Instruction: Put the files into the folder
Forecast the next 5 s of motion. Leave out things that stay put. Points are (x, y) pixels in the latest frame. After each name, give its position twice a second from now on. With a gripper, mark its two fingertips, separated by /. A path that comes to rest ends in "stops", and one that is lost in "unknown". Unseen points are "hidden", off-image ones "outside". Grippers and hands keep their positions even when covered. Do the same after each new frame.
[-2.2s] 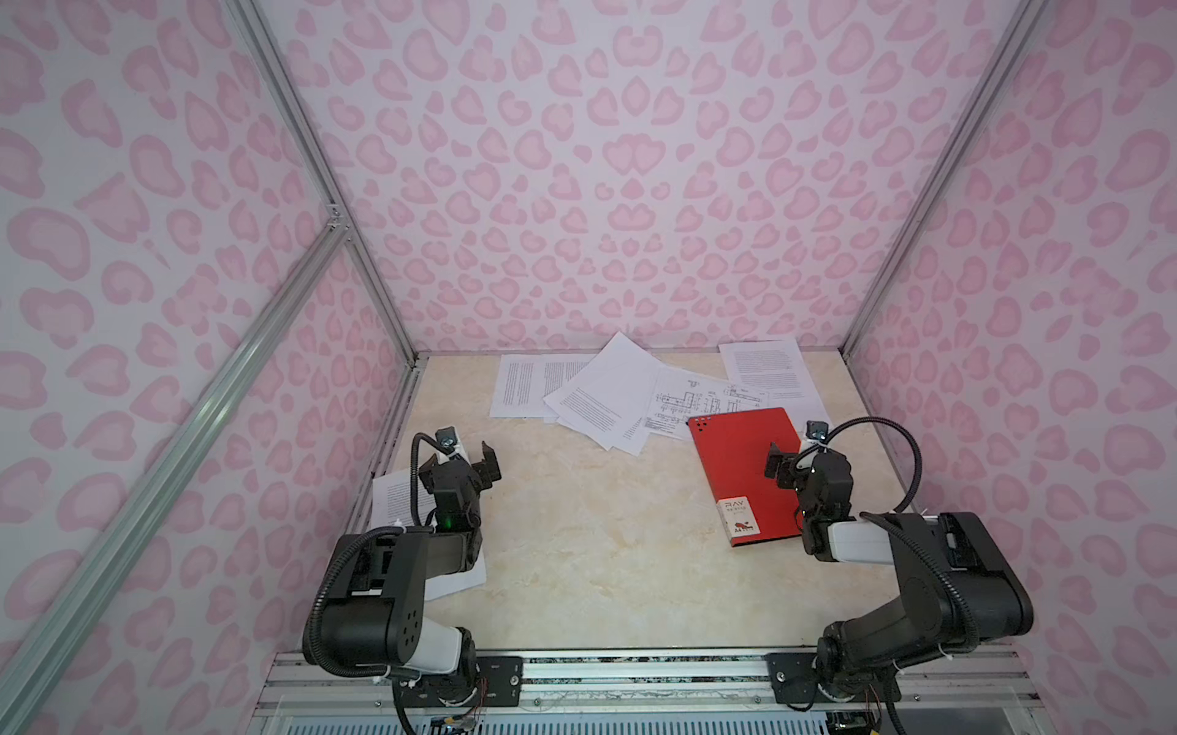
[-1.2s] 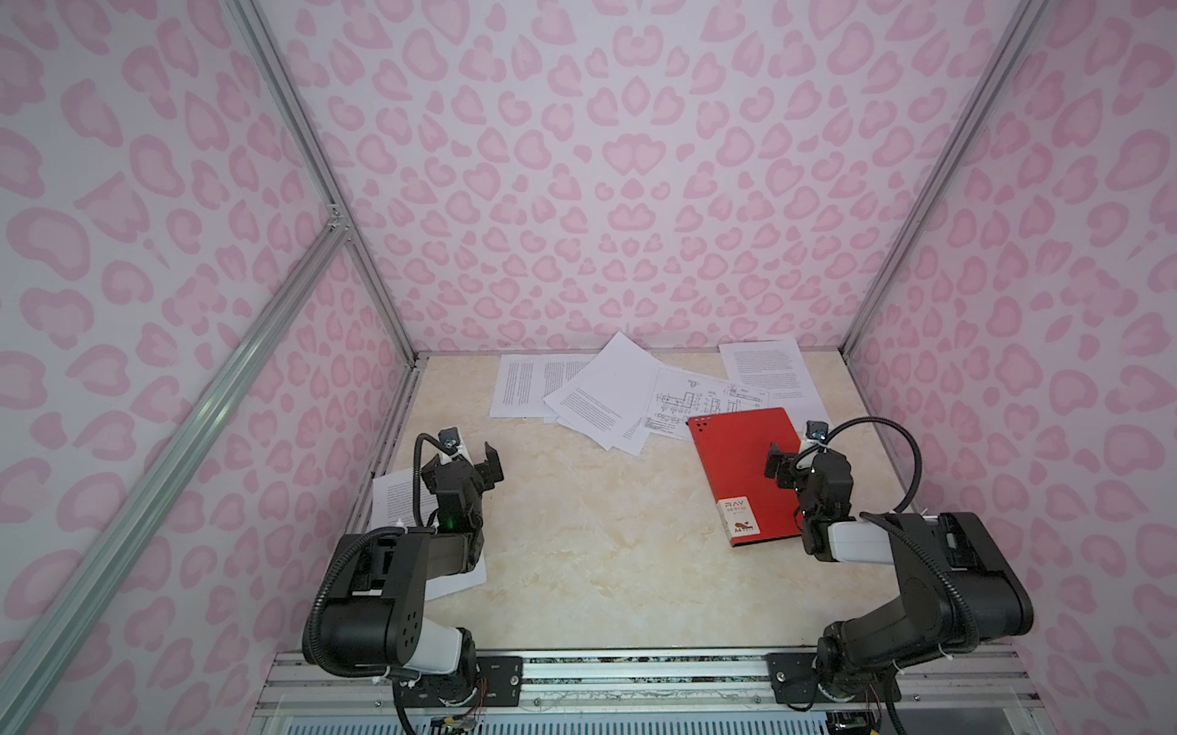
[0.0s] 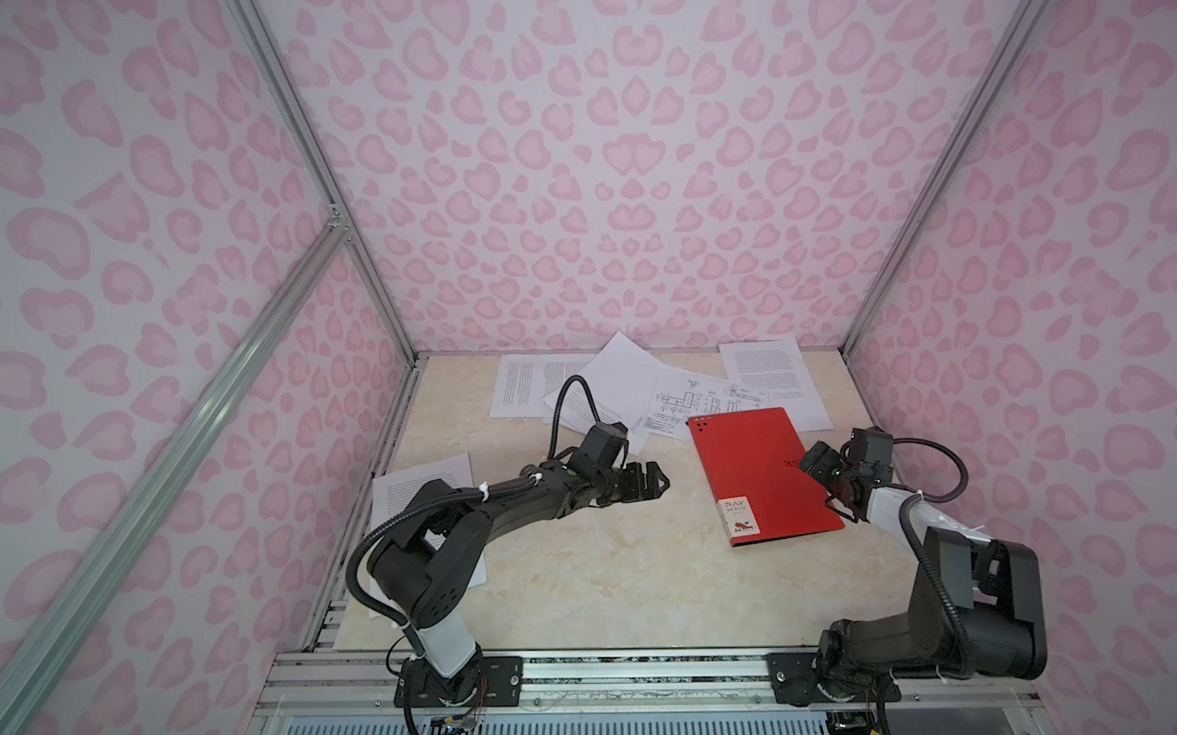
red folder with black interior: (763, 476) (732, 473) (693, 472) (677, 474) (677, 472) (677, 468) (677, 470) (679, 475) (697, 482) (702, 493) (673, 505)
sheet with technical diagram: (708, 404) (687, 401) (662, 399) stops
robot's left gripper: (632, 489)/(669, 483) (674, 503)/(707, 494) (634, 504)/(666, 494) (622, 510)/(652, 504) (624, 511)/(651, 505) (631, 508)/(655, 503) (631, 514)/(662, 508) (624, 515)/(659, 507) (589, 490)/(629, 487) (536, 465)/(579, 457) (514, 463)/(555, 449)
robot's right gripper: (807, 455)/(840, 482) (779, 447)/(806, 471) (717, 467)/(742, 485) (700, 452)/(724, 466) (699, 454)/(729, 467) (699, 449)/(727, 463) (699, 440)/(727, 452) (686, 460)/(705, 467) (713, 461)/(714, 461) (658, 476)/(678, 471) (643, 457)/(664, 455)

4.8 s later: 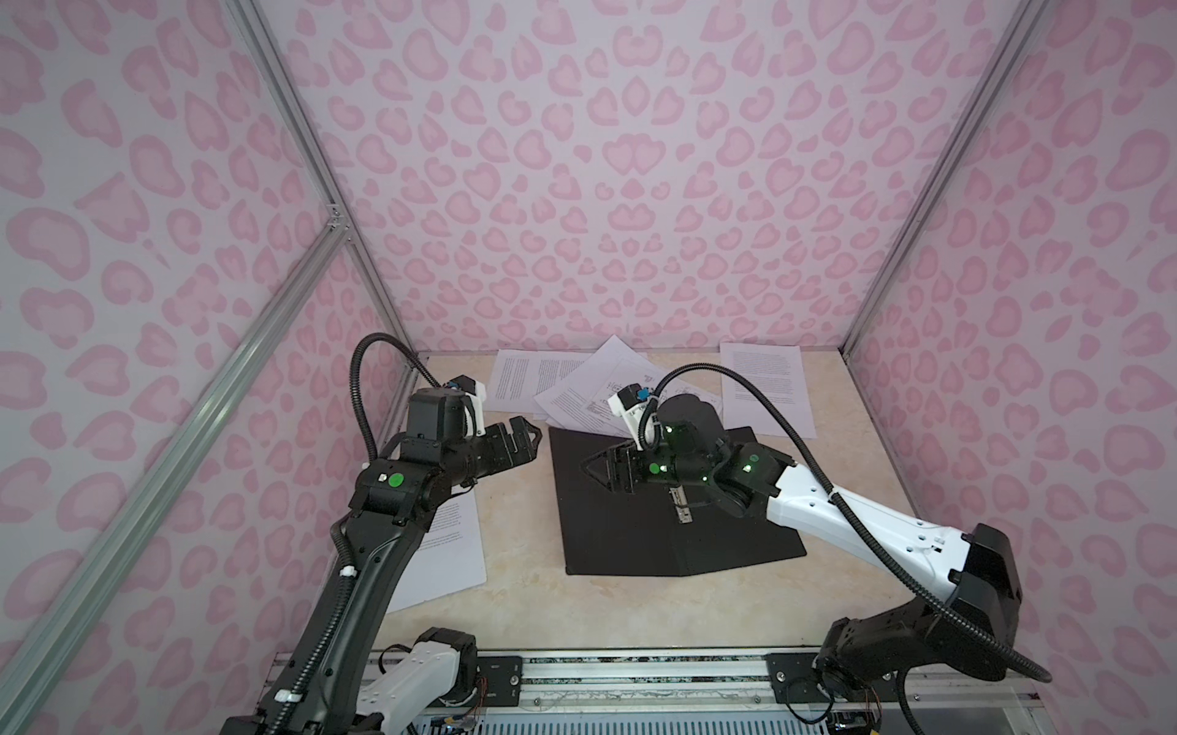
printed text sheet: (425, 533) (375, 531) (371, 543) stops
robot's left gripper: (498, 448)/(542, 433) (575, 529)/(615, 520) (595, 538)/(631, 529) (601, 531)/(634, 523) (602, 526)/(635, 518) (606, 518)/(637, 510) (602, 522)/(635, 517) (591, 532)/(627, 526) (495, 508)/(543, 496) (420, 512)/(461, 505) (394, 524)/(420, 519)
robot's right gripper: (583, 465)/(606, 455) (677, 506)/(693, 507) (674, 512)/(684, 513) (681, 507)/(688, 509) (691, 506)/(692, 506) (698, 481)/(705, 485) (716, 504)/(717, 504) (671, 468)/(679, 472) (665, 474)/(683, 481) (654, 483)/(676, 490) (664, 487)/(688, 494)

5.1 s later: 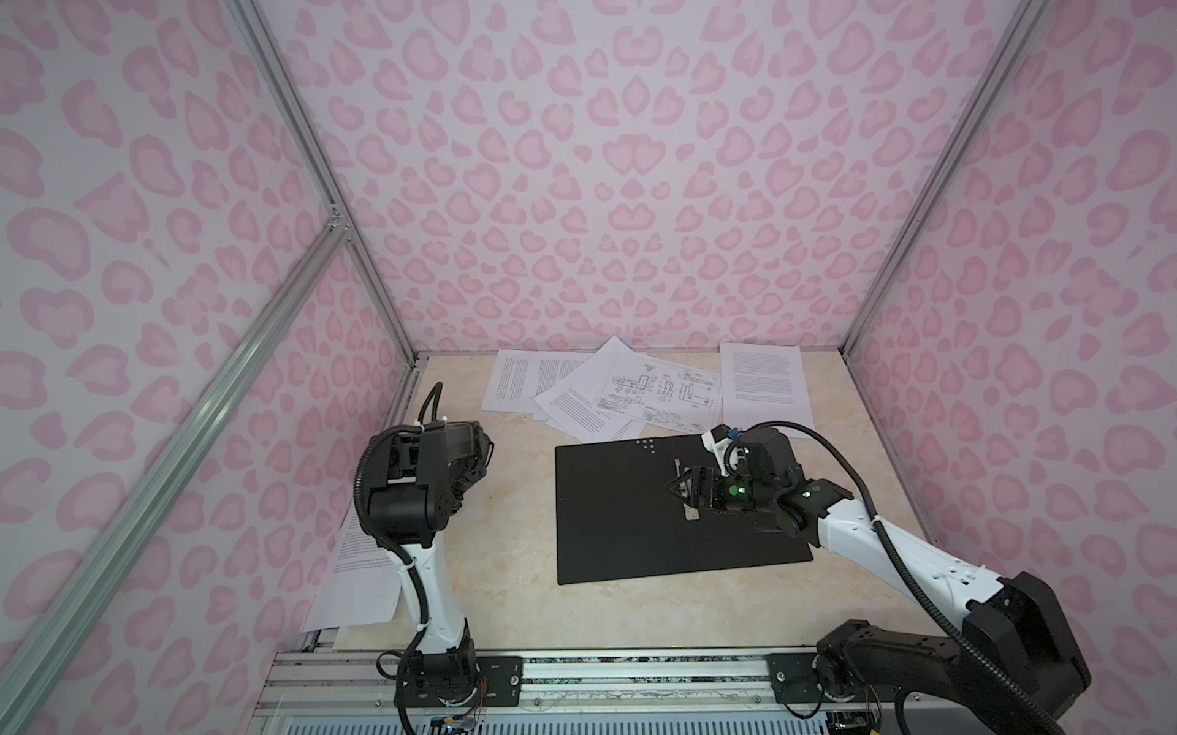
printed text sheet: (370, 546) (381, 529) (546, 498) (647, 467) (604, 459) (558, 480) (596, 509) (655, 496) (656, 495) (669, 489) (683, 478)
robot's left gripper: (393, 525)/(417, 521) (413, 508)/(414, 508) (580, 468)/(581, 468) (629, 458)/(630, 458) (600, 448)/(601, 448) (536, 457)/(537, 457) (650, 487)/(652, 487) (651, 484)/(695, 471) (607, 525)/(647, 518) (629, 537)/(667, 532) (621, 529)/(657, 521)
robot's right gripper: (665, 488)/(689, 495) (668, 483)/(695, 489) (695, 464)/(725, 473) (695, 443)/(719, 448) (667, 444)/(691, 446) (683, 450)/(712, 457) (711, 461)/(741, 472) (717, 474)/(746, 488) (698, 501)/(716, 512) (680, 512)/(691, 519) (691, 492)/(693, 493)

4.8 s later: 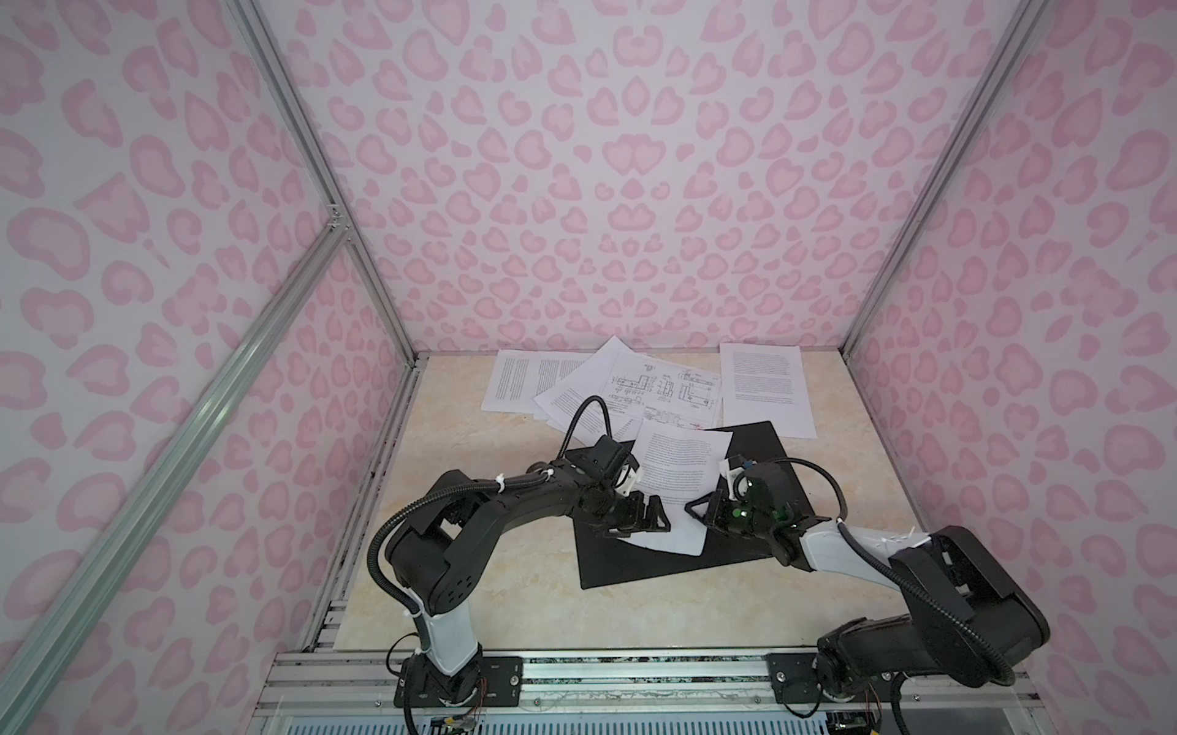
red folder with black interior: (690, 503) (684, 503) (678, 504) (661, 505) stops
printed text sheet: (669, 485) (699, 470) (726, 455) (716, 440) (724, 479) (724, 493) (722, 496) (721, 501) stops
robot's left gripper: (629, 535)/(667, 529) (634, 527)/(670, 520) (615, 528)/(652, 516) (590, 518)/(622, 501) stops
robot's right gripper: (686, 507)/(690, 510) (726, 462)/(727, 462) (746, 458)/(747, 458) (723, 434)/(724, 434) (757, 505)/(758, 505) (758, 508)/(759, 509) (747, 511)/(748, 511) (750, 515)/(751, 515) (752, 517)/(754, 517) (751, 518)/(752, 519) (744, 512)/(783, 527)

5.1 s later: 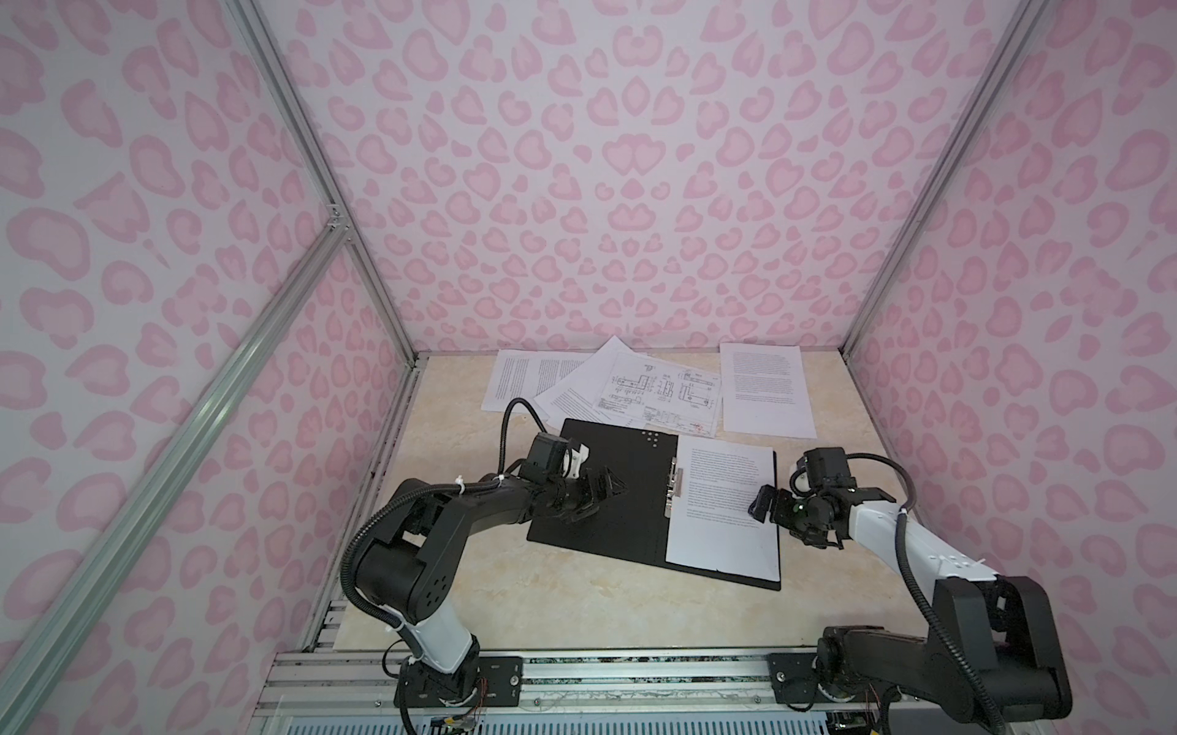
printed text sheet: (765, 390) (765, 390) (763, 389) (755, 385) (752, 383) (758, 397) (747, 432) (734, 457) (721, 481) (713, 497) (709, 499)
robot's left gripper: (596, 515)/(626, 497) (577, 529)/(615, 513) (587, 488)/(625, 479) (580, 485)/(619, 474) (576, 488)/(614, 476) (567, 491)/(607, 479) (557, 502)/(598, 491) (554, 504)/(596, 496) (554, 509)/(595, 504) stops
robot's right gripper: (750, 510)/(790, 529) (788, 462)/(825, 486) (804, 420)/(828, 449) (794, 402)/(807, 430) (784, 383)/(788, 399) (799, 388)/(799, 389) (772, 444)/(772, 445) (759, 498)/(760, 500) (754, 511)/(754, 512) (752, 518)/(753, 519) (745, 529)/(746, 530)

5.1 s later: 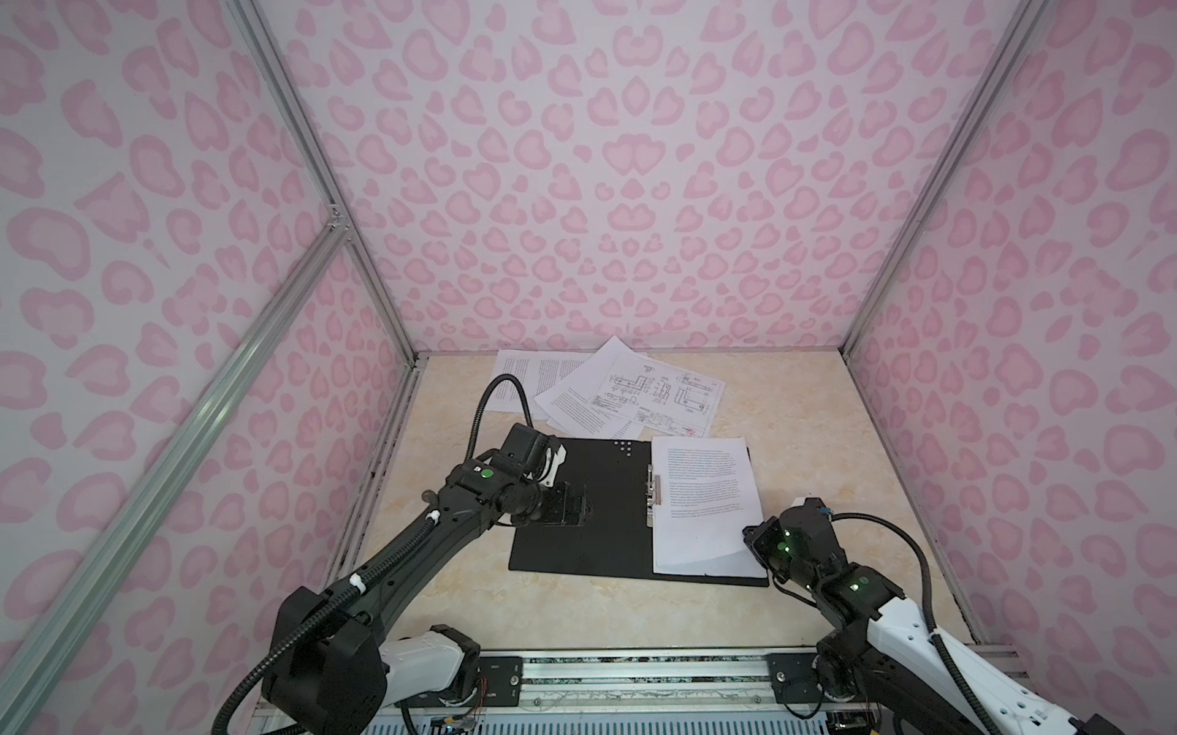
robot's left gripper: (549, 511)/(591, 510) (548, 511)/(591, 509) (548, 511)/(591, 509) (547, 511)/(590, 509) (547, 510)/(589, 508) (547, 510)/(589, 508) (547, 508)/(589, 505) (552, 498)/(592, 496) (545, 493)/(580, 483) (575, 454)/(607, 435) (611, 425)/(637, 400)
robot's right gripper: (744, 529)/(745, 531) (746, 535)/(747, 537) (743, 540)/(744, 541) (742, 542)/(743, 543) (733, 530)/(753, 555) (737, 530)/(768, 565) (757, 492)/(795, 522) (727, 414)/(751, 430) (711, 375)/(732, 388) (701, 379)/(720, 393) (694, 384)/(708, 401)

